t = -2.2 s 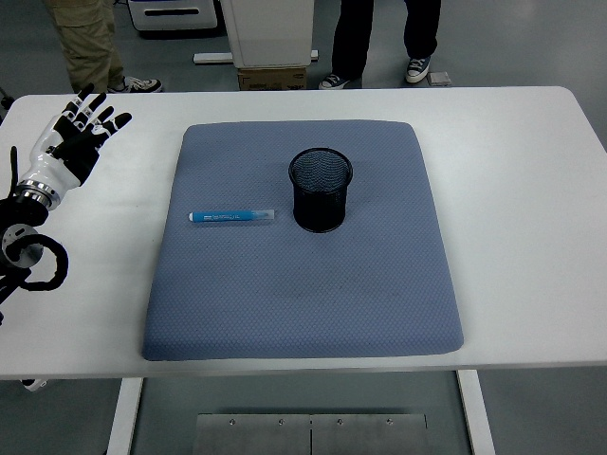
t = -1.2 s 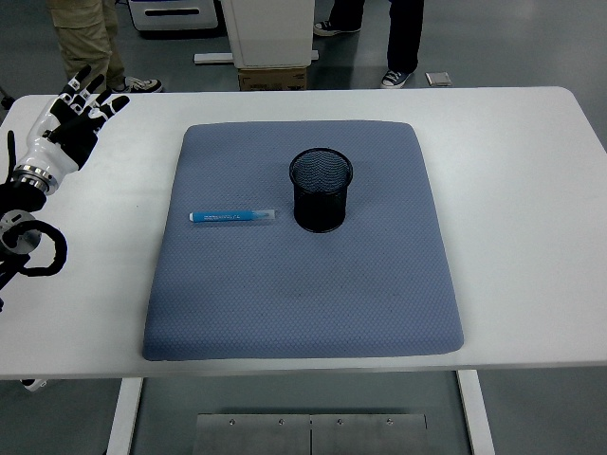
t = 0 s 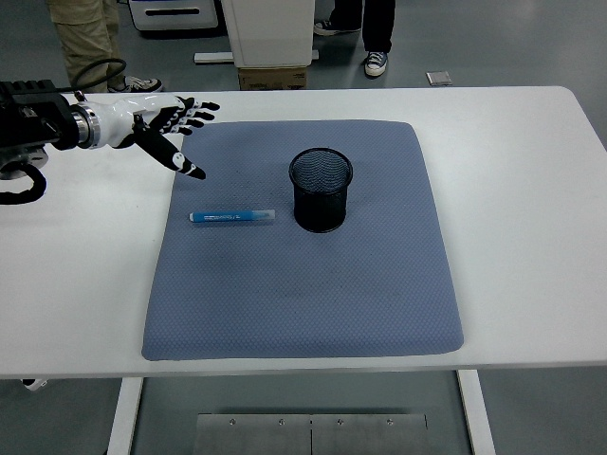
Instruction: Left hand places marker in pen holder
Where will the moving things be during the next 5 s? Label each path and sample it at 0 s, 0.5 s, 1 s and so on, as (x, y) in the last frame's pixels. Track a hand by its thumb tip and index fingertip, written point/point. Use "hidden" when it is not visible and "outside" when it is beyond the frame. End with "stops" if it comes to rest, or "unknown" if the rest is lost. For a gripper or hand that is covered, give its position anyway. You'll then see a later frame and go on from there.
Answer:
black and white robot left hand: (204, 176)/(218, 107) (245, 236)/(286, 173) (211, 227)/(266, 172) (210, 241)/(264, 187) (197, 245)/(250, 193) (207, 249)/(260, 199) (220, 247)/(263, 211) (231, 243)/(264, 222) (237, 239)/(267, 222) (240, 237)/(267, 223) (243, 236)/(266, 224)

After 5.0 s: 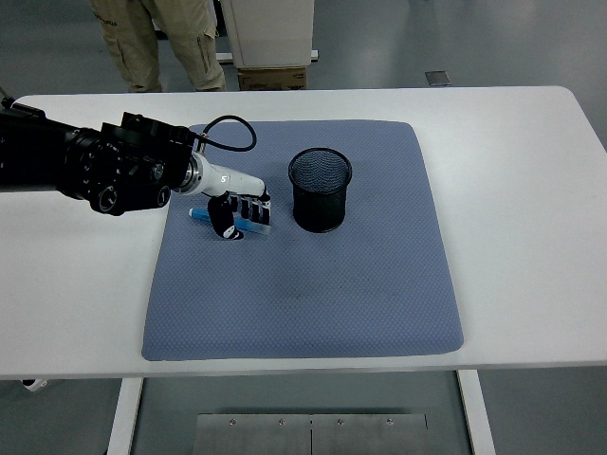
blue marker: (230, 221) (230, 221) (230, 221) (229, 223) (229, 224) (228, 225) (227, 227) (225, 225) (226, 215) (237, 195) (266, 171)
black and white robot left hand: (243, 236)/(266, 224) (238, 233)/(260, 223) (235, 232)/(257, 222) (235, 230)/(254, 224) (234, 230)/(252, 226) (234, 231)/(250, 228) (232, 233)/(249, 230) (231, 232)/(247, 229) (233, 222)/(249, 219) (244, 201)/(261, 197) (272, 176)/(290, 169)

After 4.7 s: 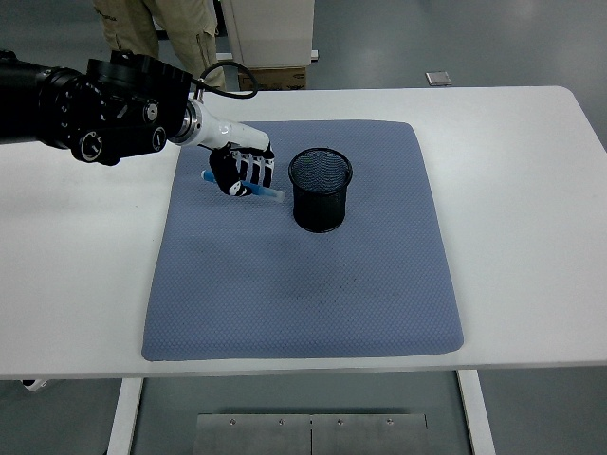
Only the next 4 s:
blue marker: (243, 186) (282, 161) (311, 151) (344, 155) (353, 154) (334, 176) (322, 188) stops
black and white robot left hand: (249, 191)/(267, 187) (288, 166)/(305, 158) (313, 155)/(335, 145) (342, 159)/(365, 144) (347, 154)/(375, 134) (346, 148)/(372, 90) (311, 121)/(321, 35) (244, 84)/(218, 15) (189, 75)/(141, 32)

